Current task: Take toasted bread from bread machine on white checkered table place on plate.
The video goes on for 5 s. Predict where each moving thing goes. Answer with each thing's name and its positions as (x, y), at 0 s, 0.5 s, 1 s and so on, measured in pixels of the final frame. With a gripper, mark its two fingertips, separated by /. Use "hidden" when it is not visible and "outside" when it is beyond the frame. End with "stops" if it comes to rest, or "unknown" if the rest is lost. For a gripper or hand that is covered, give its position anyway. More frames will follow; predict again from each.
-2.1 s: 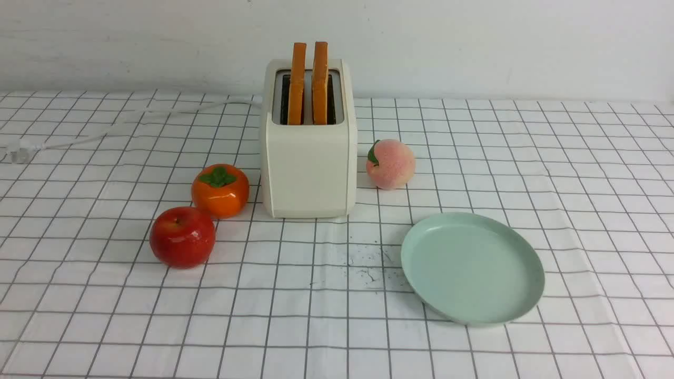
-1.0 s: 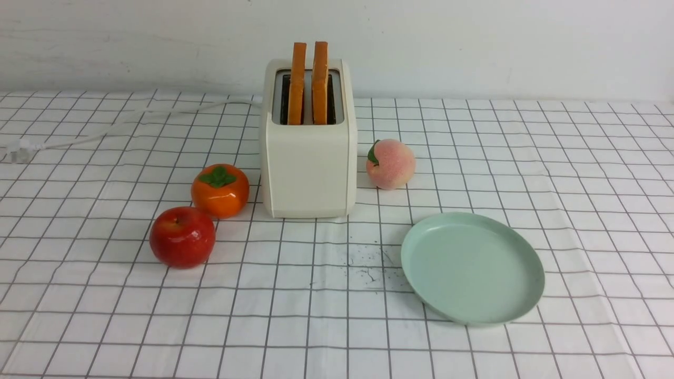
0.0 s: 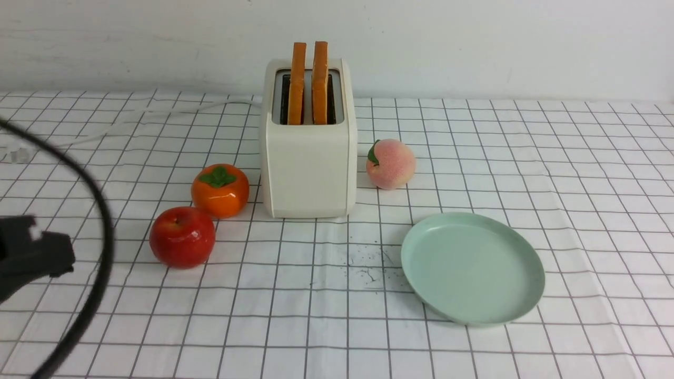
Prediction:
toasted bread slice: (297, 89) (297, 89) (297, 89) (293, 88) (288, 85) (281, 14) (357, 81) (455, 183) (507, 247) (496, 251) (492, 253)
robot's left gripper: (66, 255)/(66, 255) (242, 105)/(242, 105) (277, 60)/(309, 57) (283, 70)/(308, 71) (293, 77)/(302, 78) outside (417, 59)/(428, 58) (509, 206)/(517, 207) (500, 220)/(507, 221) (489, 228)/(496, 229) (485, 224)/(492, 225)

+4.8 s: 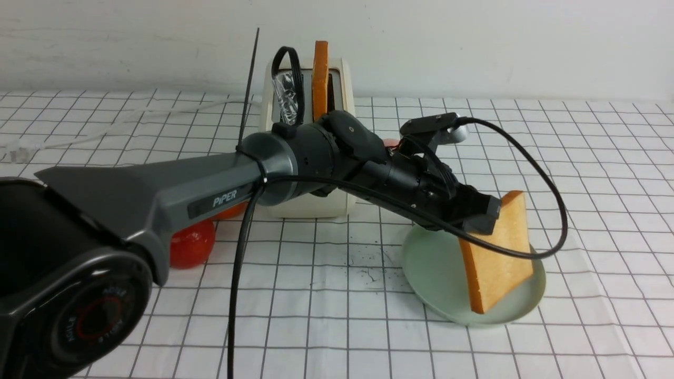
toasted bread slice: (497, 252) (484, 255) (476, 262) (469, 267) stops
robot's left gripper: (486, 226)/(493, 226) (470, 226)/(497, 231) (462, 209)/(494, 218) (490, 172)/(496, 176) (393, 87)/(393, 87) (182, 203)/(182, 203) (105, 329)/(105, 329) (104, 328)/(104, 328) (108, 320)/(108, 320) stops
robot's right gripper: outside outside outside outside outside outside outside (643, 289)/(644, 290) (422, 137)/(424, 137) (285, 76)/(318, 71) (311, 59)/(343, 59)

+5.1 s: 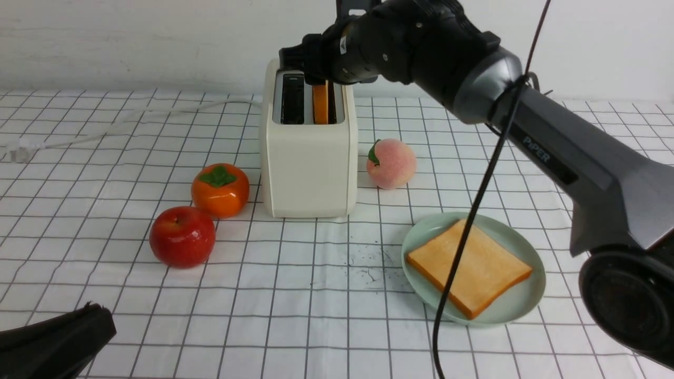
toasted bread slice: (320, 88) (322, 89) (321, 89) (321, 87) (322, 82) (324, 77) (426, 27) (573, 155) (489, 219) (454, 227) (457, 233)
robot's right gripper: (310, 66)/(339, 66) (310, 71)/(332, 71) (302, 64)/(337, 65) (302, 62)/(337, 62) (312, 77)/(328, 77) (318, 57)/(329, 57) outside (595, 94)/(609, 93) (475, 210)/(483, 212) stops

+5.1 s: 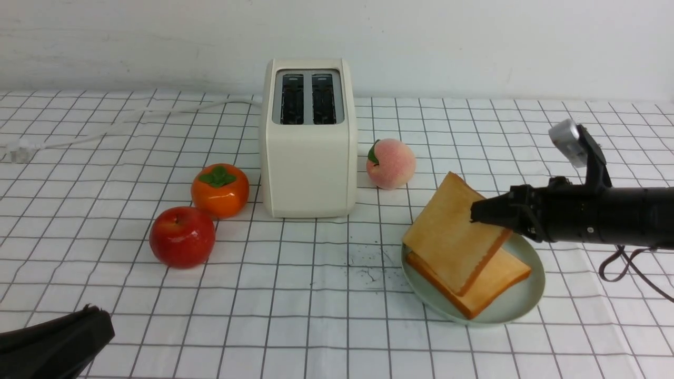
toasted bread slice: (458, 234) (458, 238) (464, 244) (467, 252) stops
robot's left gripper: (105, 321)/(108, 323) (105, 321)/(108, 323) (105, 321)/(108, 323) (107, 318)/(110, 320) (106, 318)/(110, 320) (106, 318)/(111, 321) (105, 318)/(111, 321) (104, 317)/(111, 322) (102, 319)/(111, 325) (99, 318)/(109, 324) (27, 277)/(27, 277)
robot's right gripper: (473, 210)/(478, 213) (475, 216)/(480, 219) (484, 220)/(510, 224) (550, 204)/(573, 203) outside outside outside outside stops

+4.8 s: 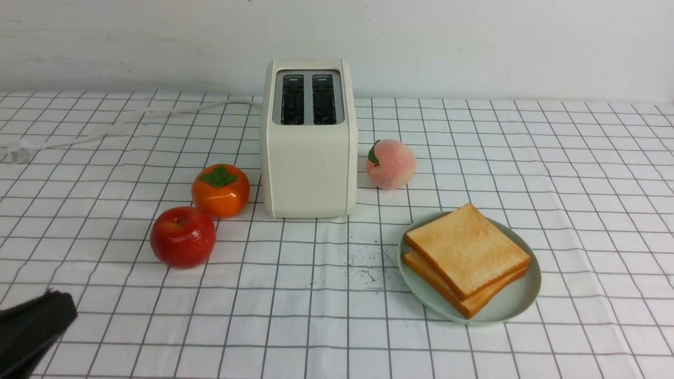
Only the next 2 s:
robot's left gripper: (74, 308)/(74, 308) outside outside stops

